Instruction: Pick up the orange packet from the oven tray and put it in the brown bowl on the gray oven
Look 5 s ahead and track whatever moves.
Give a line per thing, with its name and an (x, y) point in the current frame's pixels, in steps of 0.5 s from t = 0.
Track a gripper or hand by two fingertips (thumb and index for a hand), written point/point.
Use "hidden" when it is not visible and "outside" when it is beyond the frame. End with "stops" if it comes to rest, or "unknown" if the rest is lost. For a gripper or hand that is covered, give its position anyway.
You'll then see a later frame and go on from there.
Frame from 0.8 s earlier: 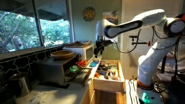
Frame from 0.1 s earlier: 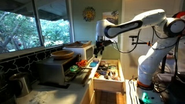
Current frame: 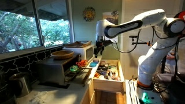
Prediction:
human hand: (171, 55)/(169, 57) outside outside outside (172, 53)/(169, 56) (166, 57)/(164, 60) (168, 56)/(166, 59) (172, 55)/(171, 58) stops
gripper: (101, 54)/(96, 57) (101, 54)/(96, 57) (101, 53)/(96, 56) (101, 50)/(97, 54) (100, 49)/(97, 54) (97, 50)/(94, 53) (95, 54)/(92, 56) (93, 53)/(90, 55) (88, 55)/(85, 57) (89, 56)/(85, 57) (88, 58)/(85, 59)

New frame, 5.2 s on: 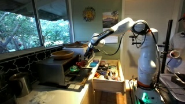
orange packet: (83, 63) (83, 63) (83, 63) (83, 63) (83, 63) (83, 62) (84, 58) (81, 47) (73, 44) (69, 45) (67, 49)
human hand: (172, 53)/(171, 56) (172, 54)/(171, 57) (172, 55)/(171, 58) (172, 55)/(170, 58) (171, 56)/(170, 59) (173, 54)/(171, 57) (166, 44)/(165, 47) (178, 45)/(179, 48) (179, 50)/(181, 54) (182, 56)/(183, 60) (183, 59)/(184, 63)
gripper: (88, 58)/(85, 59) (89, 58)/(85, 59) (88, 58)/(85, 59) (88, 59)/(84, 60) (88, 59)/(85, 60) (87, 61)/(85, 62) (85, 58)/(85, 58) (83, 47)/(83, 47) (73, 42)/(73, 42) (71, 44)/(71, 45) (67, 47)/(67, 48)

